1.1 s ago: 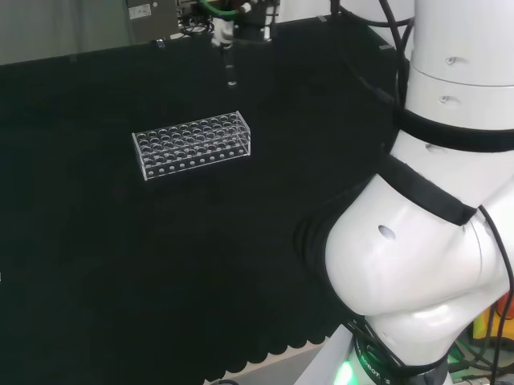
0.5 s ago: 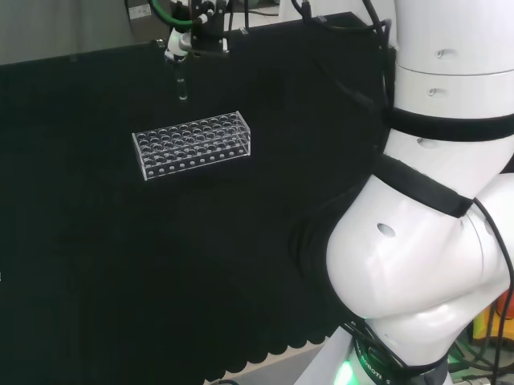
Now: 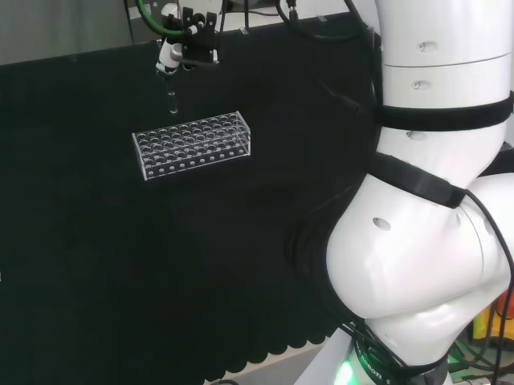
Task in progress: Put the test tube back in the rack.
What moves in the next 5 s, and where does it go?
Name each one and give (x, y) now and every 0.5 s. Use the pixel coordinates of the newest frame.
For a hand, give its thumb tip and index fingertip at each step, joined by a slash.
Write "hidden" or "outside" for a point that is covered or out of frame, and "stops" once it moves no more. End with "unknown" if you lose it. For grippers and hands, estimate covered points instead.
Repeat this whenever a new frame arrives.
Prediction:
clear test tube: (170, 92) (167, 99) (164, 109) (162, 110) (161, 110) (159, 108) (158, 106) (158, 108) (160, 111) (161, 115) (162, 119)
five-fingered robot hand: (166, 79)/(172, 74) (163, 86)/(169, 81) (159, 95)/(165, 90) (157, 96)/(163, 91) (155, 95)/(162, 90) (154, 93)/(160, 89) (152, 92)/(159, 87) (153, 94)/(160, 89) (155, 97)/(162, 93) (156, 100)/(163, 96) (157, 105)/(164, 101)

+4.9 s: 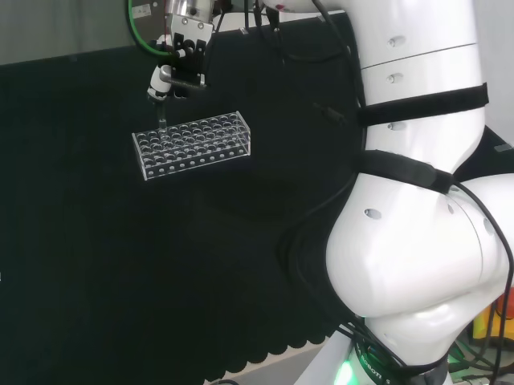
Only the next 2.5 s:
clear test tube: (161, 118) (162, 125) (164, 131) (164, 135) (162, 137) (161, 138)
five-fingered robot hand: (157, 103)/(164, 99) (157, 110)/(164, 106) (159, 117)/(167, 113) (160, 120)/(167, 116) (158, 122)/(165, 118) (156, 123)/(163, 119)

